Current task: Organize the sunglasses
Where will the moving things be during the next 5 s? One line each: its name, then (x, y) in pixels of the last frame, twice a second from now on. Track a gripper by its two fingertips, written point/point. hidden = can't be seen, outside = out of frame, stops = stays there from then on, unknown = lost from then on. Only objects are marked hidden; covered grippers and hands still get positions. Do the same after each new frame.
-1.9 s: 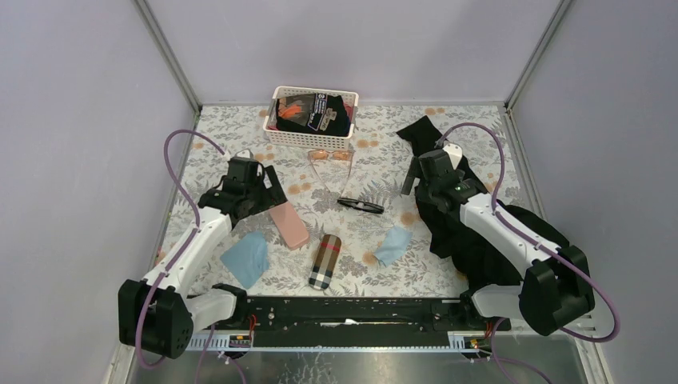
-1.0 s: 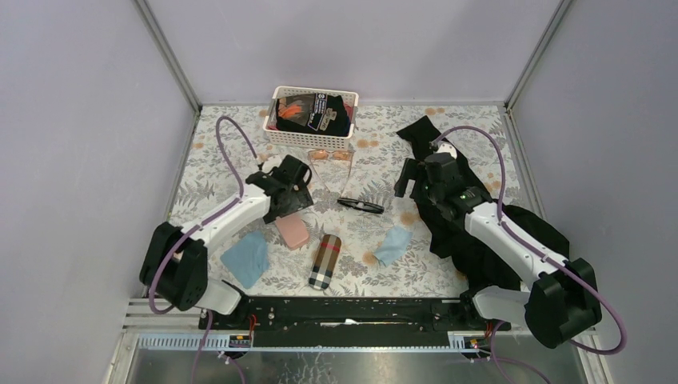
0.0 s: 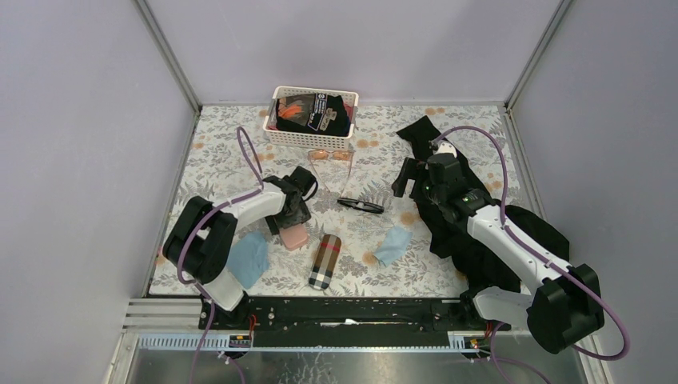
pink glasses case: (289, 225) (305, 193) (322, 177) (325, 173) (325, 170) (323, 171) (320, 171) (318, 172) (317, 176) (318, 175) (311, 187)
robot's left gripper: (278, 231)/(298, 222) (297, 201)/(317, 194) (322, 184)/(331, 174) (328, 178)/(332, 167) (328, 178)/(332, 166) (324, 179)/(329, 168) (320, 179)/(324, 169) (318, 184)/(322, 175) (317, 186)/(321, 180) (315, 187)/(320, 181) (316, 176)/(316, 176)
robot's right gripper: (393, 186)/(420, 191) (378, 183)/(401, 187) (341, 181)/(347, 186) (328, 184)/(329, 190) (324, 181)/(322, 189) (327, 179)/(322, 191) (331, 174)/(324, 188) (333, 171)/(325, 188) (335, 167)/(326, 185) (331, 174)/(327, 186) (332, 185)/(329, 201)

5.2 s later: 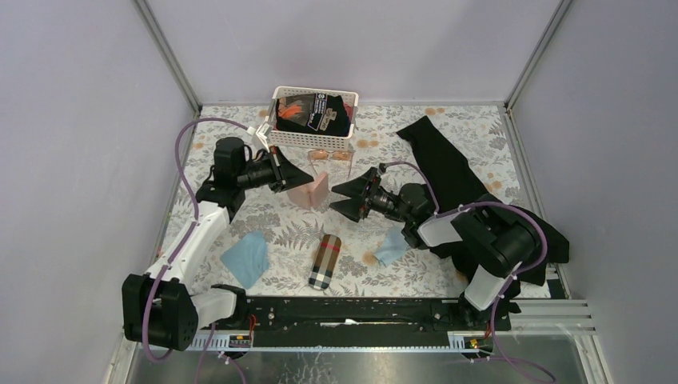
pink glasses case: (308, 191) (332, 210) (336, 213) (337, 213) (339, 210) (334, 197) (310, 192) (299, 201) (291, 197) (285, 191) (279, 185)
robot's left gripper: (314, 177)/(314, 177) (306, 184)/(311, 181) (296, 209)/(312, 194) (312, 229)/(330, 209) (332, 221)/(336, 217) (326, 208)/(328, 207) (283, 195)/(285, 194) (280, 199)/(282, 199) (270, 190)/(272, 190) (255, 180)/(257, 180) (241, 168)/(266, 164)
robot's right gripper: (332, 188)/(330, 203) (335, 193)/(346, 202) (355, 201)/(373, 206) (361, 204)/(380, 208) (361, 205)/(381, 208) (361, 205)/(381, 209) (364, 204)/(384, 207) (368, 215)/(389, 217) (371, 216)/(392, 218) (380, 219)/(401, 220) (376, 247)/(392, 244)

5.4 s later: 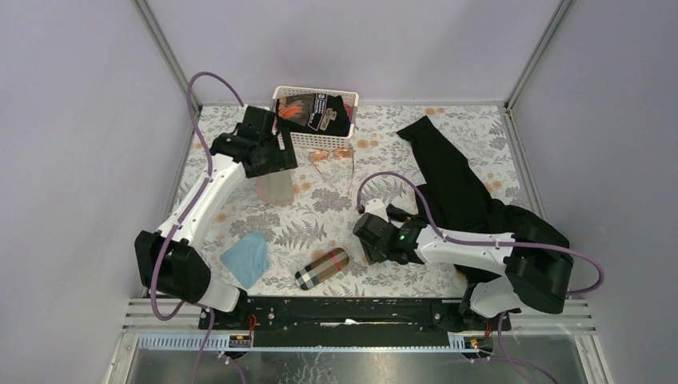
robot's left gripper: (264, 171)/(292, 164) (270, 178)/(296, 171) (270, 179)/(296, 172) (272, 180)/(298, 173) (272, 181)/(298, 173) (272, 183)/(298, 177) (274, 185)/(300, 178) (275, 187)/(302, 181) (274, 196)/(300, 191) (265, 189)/(292, 184) (304, 212)/(329, 211)
robot's right gripper: (370, 253)/(383, 247) (375, 251)/(382, 247) (371, 253)/(380, 248) (369, 254)/(380, 248) (376, 251)/(376, 251) (366, 244)/(369, 242) (374, 259)/(382, 254) (380, 257)/(380, 257) (349, 228)/(349, 228) (347, 221)/(347, 221) (357, 227)/(364, 226)

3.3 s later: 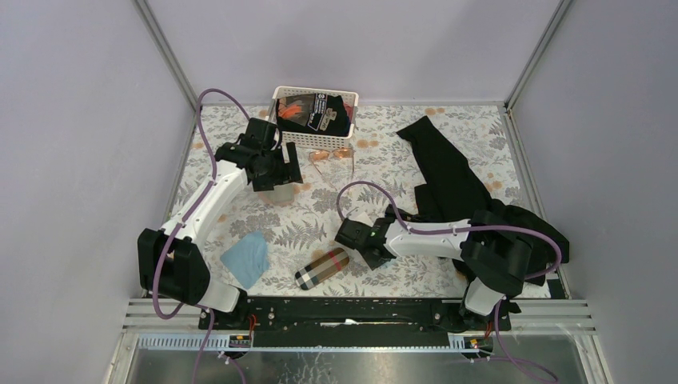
pale blue cleaning cloth: (385, 251) (383, 250) (381, 249) (379, 247) (377, 246) (375, 244) (373, 243) (372, 242) (370, 240) stops
robot's left gripper: (274, 187)/(301, 181) (275, 189)/(301, 183) (269, 192)/(296, 187) (286, 199)/(313, 197) (312, 218)/(332, 216) (325, 228)/(336, 226) (346, 210)/(346, 210) (337, 189)/(351, 189) (339, 230)/(351, 232) (334, 223)/(342, 224) (325, 209)/(336, 210)
robot's right gripper: (377, 260)/(383, 256) (374, 251)/(374, 251) (323, 196)/(323, 196) (361, 238)/(366, 236) (357, 227)/(364, 227) (361, 232)/(372, 231) (366, 232)/(366, 232) (372, 239)/(372, 239) (374, 235)/(374, 235) stops

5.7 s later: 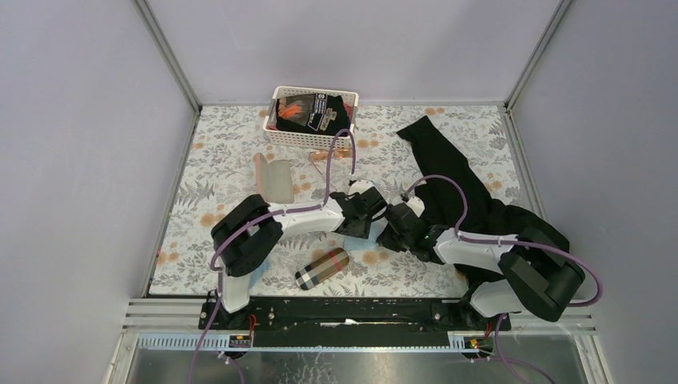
robot's left gripper: (340, 228)/(357, 231) (329, 214)/(344, 216) (304, 200)/(321, 200) (336, 230)/(354, 232) (343, 232)/(356, 233) (352, 224)/(352, 224) (344, 210)/(345, 210) (334, 209)/(341, 208) (296, 169)/(305, 166) (311, 212)/(324, 210) (323, 241)/(337, 240)
robot's right gripper: (378, 239)/(378, 239) (380, 238)/(380, 238) (379, 237)/(379, 237) (380, 235)/(387, 237) (380, 239)/(381, 239) (378, 241)/(378, 241) (367, 225)/(367, 225) (365, 225)/(365, 225) (348, 202)/(348, 202) (368, 237)/(368, 237) (369, 235)/(372, 236)

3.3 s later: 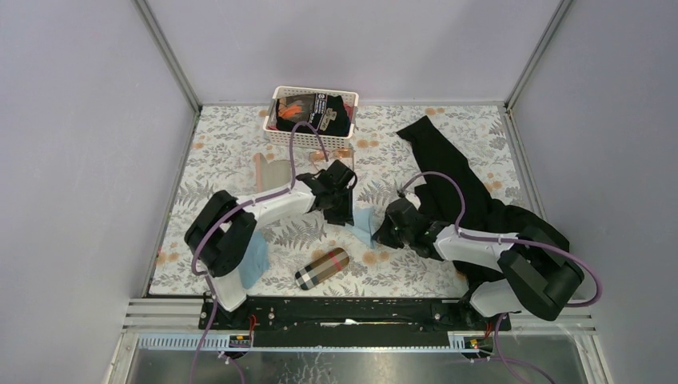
pale blue cleaning cloth: (360, 226) (359, 226) (357, 225) (356, 225) (355, 225) (353, 224) (352, 224) (350, 224) stops
robot's left gripper: (344, 222)/(351, 221) (296, 167)/(304, 164) (308, 208)/(318, 207) (319, 232)/(334, 232) (324, 243)/(334, 242) (335, 240)/(335, 240) (334, 224)/(334, 224) (324, 230)/(336, 227) (319, 238)/(336, 234) (332, 235)/(336, 233) (334, 234)/(334, 234)
robot's right gripper: (374, 237)/(374, 237) (335, 172)/(335, 172) (366, 237)/(366, 237) (369, 233)/(370, 234) (372, 236)/(379, 239) (366, 239)/(373, 242) (361, 227)/(361, 227) (365, 234)/(365, 234) (366, 236)/(367, 236) (367, 237)/(369, 238) (366, 236)/(374, 239)

